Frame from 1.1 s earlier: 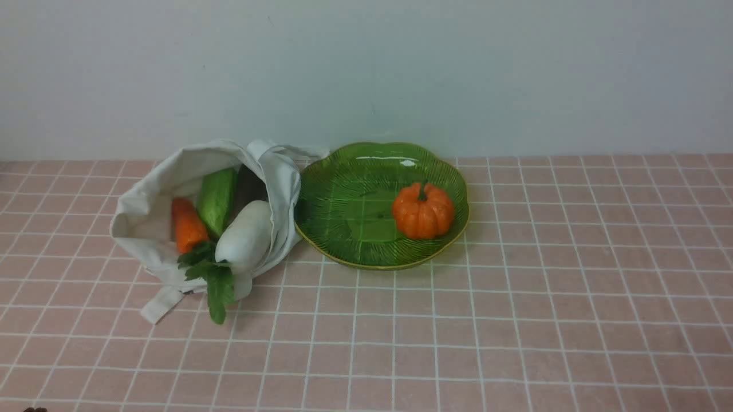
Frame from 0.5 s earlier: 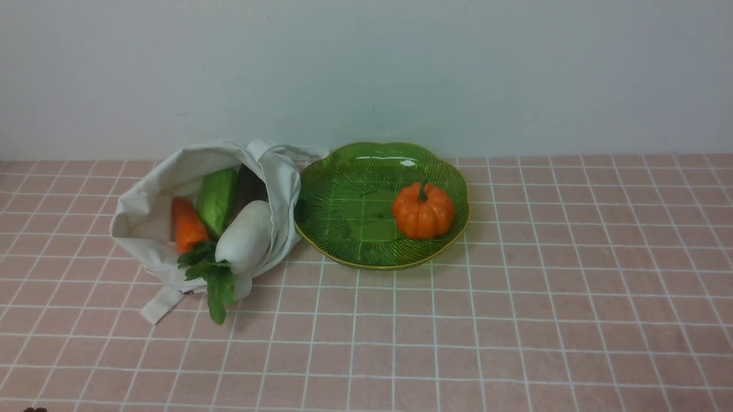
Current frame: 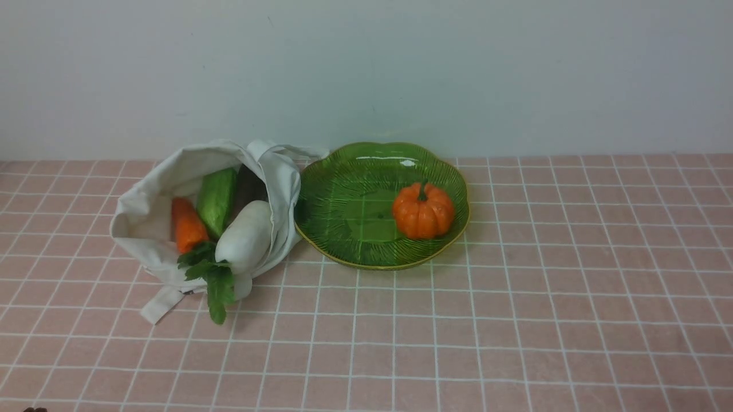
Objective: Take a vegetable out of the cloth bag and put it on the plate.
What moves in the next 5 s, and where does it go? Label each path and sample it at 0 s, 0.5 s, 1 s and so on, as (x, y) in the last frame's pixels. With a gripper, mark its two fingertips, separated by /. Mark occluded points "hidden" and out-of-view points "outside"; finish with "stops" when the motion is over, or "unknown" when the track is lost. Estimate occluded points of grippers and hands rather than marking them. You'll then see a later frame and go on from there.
white radish with green leaves: (237, 251) (237, 251) (237, 251) (237, 251) (209, 244) (173, 236) (161, 228) (242, 217) (323, 207) (358, 204) (352, 204)
robot's left gripper: outside outside (104, 399)/(104, 399) (129, 305)/(149, 301) (210, 237)/(250, 236) (227, 244)/(259, 245) (155, 195)/(199, 199) (354, 180)/(387, 187) (356, 171)/(398, 183) (263, 61)/(267, 63) (100, 251)/(100, 251)

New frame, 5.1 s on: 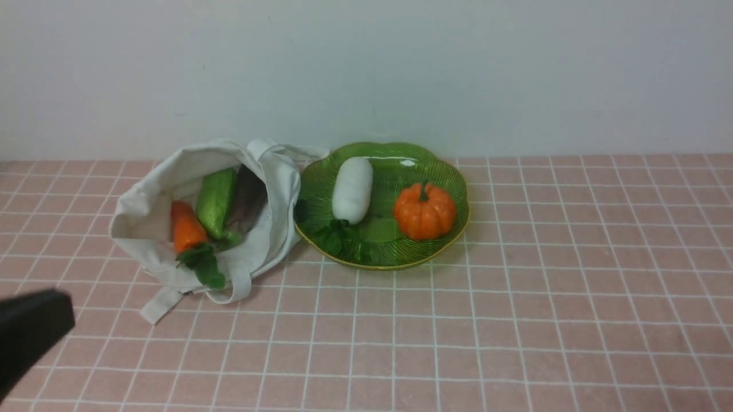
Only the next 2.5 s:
robot's left gripper: (78, 297)/(78, 297) (60, 409)/(60, 409) (65, 407)/(65, 407) outside stops

